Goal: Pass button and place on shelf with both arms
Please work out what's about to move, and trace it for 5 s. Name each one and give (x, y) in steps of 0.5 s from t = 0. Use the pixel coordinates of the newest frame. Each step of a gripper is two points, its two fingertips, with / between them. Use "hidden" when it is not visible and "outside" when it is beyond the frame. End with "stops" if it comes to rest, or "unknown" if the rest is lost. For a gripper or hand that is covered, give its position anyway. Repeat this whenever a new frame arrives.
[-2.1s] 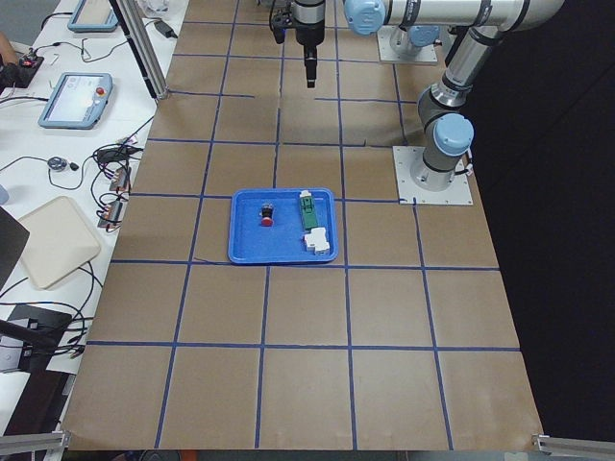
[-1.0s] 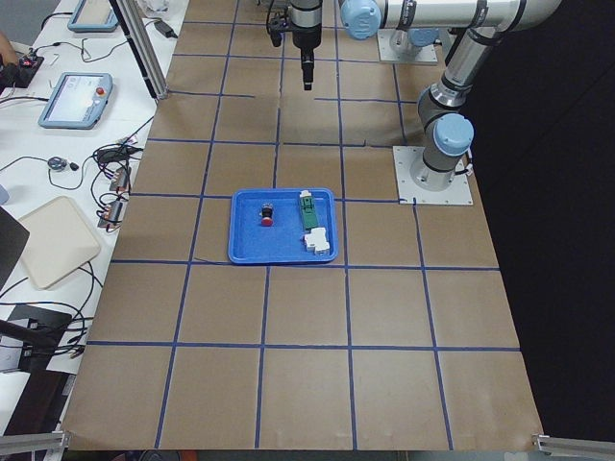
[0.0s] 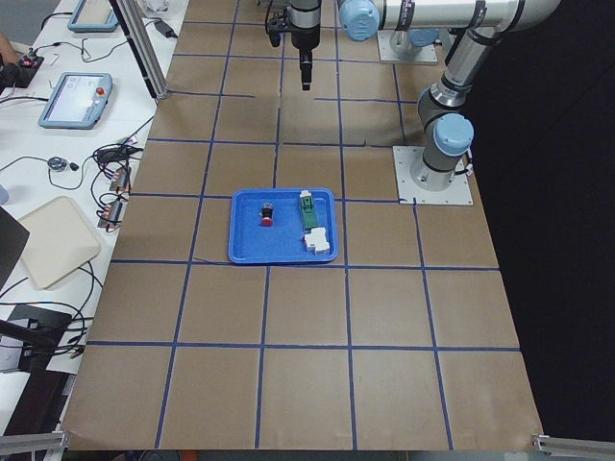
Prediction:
robot's left gripper: (306, 91)/(306, 72) (306, 91)/(306, 71) (305, 95)/(304, 76) (294, 127)/(286, 107) (291, 173)/(274, 153) (287, 200)/(261, 187) (277, 207)/(249, 199) (270, 216)/(242, 212) (272, 220)/(245, 219) (275, 220)/(248, 220) (277, 220)/(250, 220)

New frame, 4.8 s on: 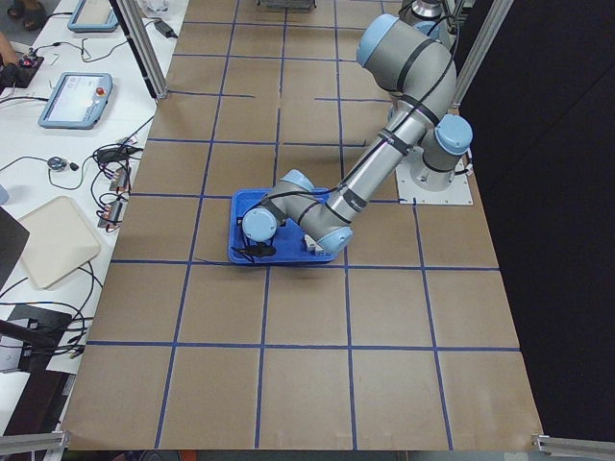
robot's left gripper: (277, 220)/(250, 220) (278, 220)/(251, 220) (279, 219)/(254, 219) (276, 219)/(260, 219) (280, 218)/(268, 218) (273, 201)/(261, 200) (263, 140)/(251, 138) (271, 74)/(260, 74) (281, 40)/(270, 39) (282, 26)/(271, 27) (283, 18)/(272, 18)

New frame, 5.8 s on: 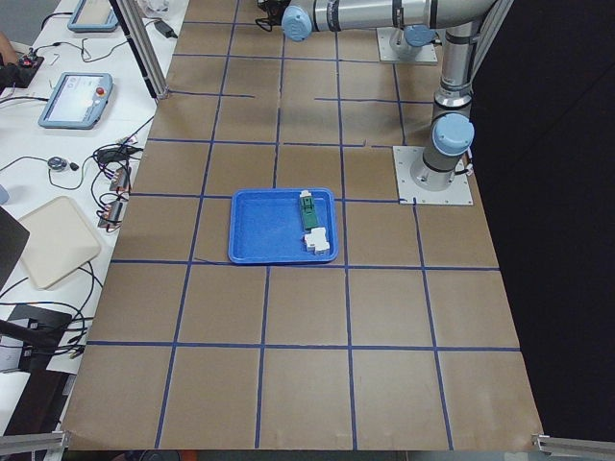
robot's left gripper: (286, 13)/(275, 14) (287, 13)/(276, 13) (287, 12)/(276, 13) (287, 12)/(276, 12) (287, 11)/(276, 11) (287, 10)/(276, 11) (290, 10)/(273, 11) (292, 9)/(267, 10) (275, 41)/(250, 34) (284, 86)/(262, 72) (293, 96)/(281, 77)
robot's right gripper: outside outside outside (296, 2)/(271, 1) (290, 6)/(272, 5) (285, 8)/(274, 7) (283, 8)/(272, 7) (283, 9)/(272, 8) (276, 0)/outside outside outside

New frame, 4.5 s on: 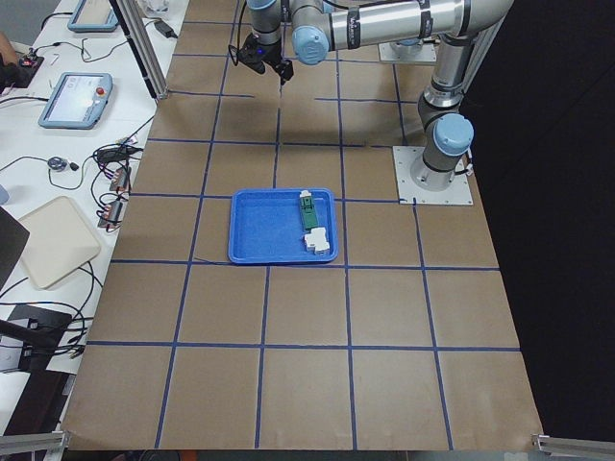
robot's left gripper: (284, 88)/(263, 74) (294, 95)/(282, 77) (306, 87)/(299, 69) (310, 89)/(308, 71) (315, 90)/(314, 71) stops

